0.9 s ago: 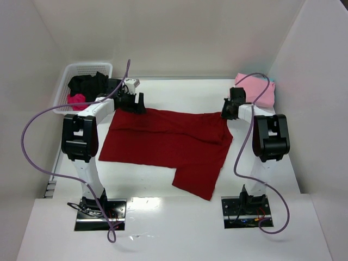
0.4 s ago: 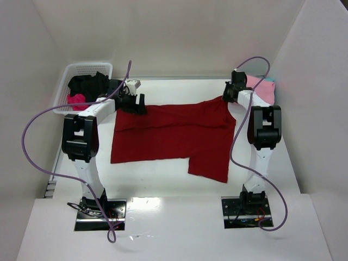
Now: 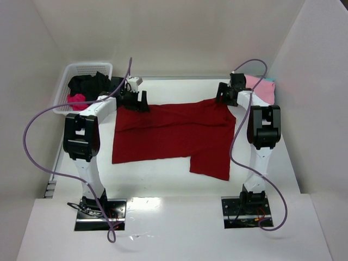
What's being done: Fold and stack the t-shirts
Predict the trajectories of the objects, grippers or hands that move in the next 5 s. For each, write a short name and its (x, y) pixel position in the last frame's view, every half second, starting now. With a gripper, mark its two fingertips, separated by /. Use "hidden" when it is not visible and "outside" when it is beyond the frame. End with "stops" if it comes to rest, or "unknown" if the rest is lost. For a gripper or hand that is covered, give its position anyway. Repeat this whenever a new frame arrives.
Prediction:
robot's left gripper: (138, 108)/(150, 110) (162, 107)/(174, 110) (134, 113)/(148, 111) (126, 115)/(139, 112) (125, 115)/(137, 112) (124, 116)/(139, 111) (121, 117)/(136, 114) stops
robot's right gripper: (216, 101)/(228, 104) (213, 94)/(227, 97) (202, 104)/(215, 105) (196, 102)/(208, 103) (192, 107)/(204, 107) (193, 110)/(202, 110) (198, 110)/(201, 110) (198, 106)/(199, 106) (192, 114)/(203, 114) (192, 107)/(204, 107) (198, 110)/(204, 110)

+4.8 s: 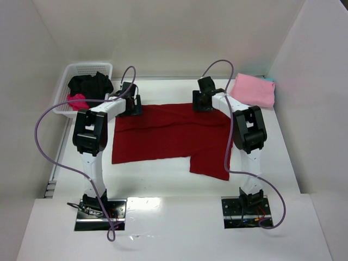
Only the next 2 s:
robot's right gripper: (194, 110)/(205, 110) (196, 109)/(206, 110) (198, 109)/(201, 109) (199, 110)/(199, 110) (195, 122)/(195, 122)

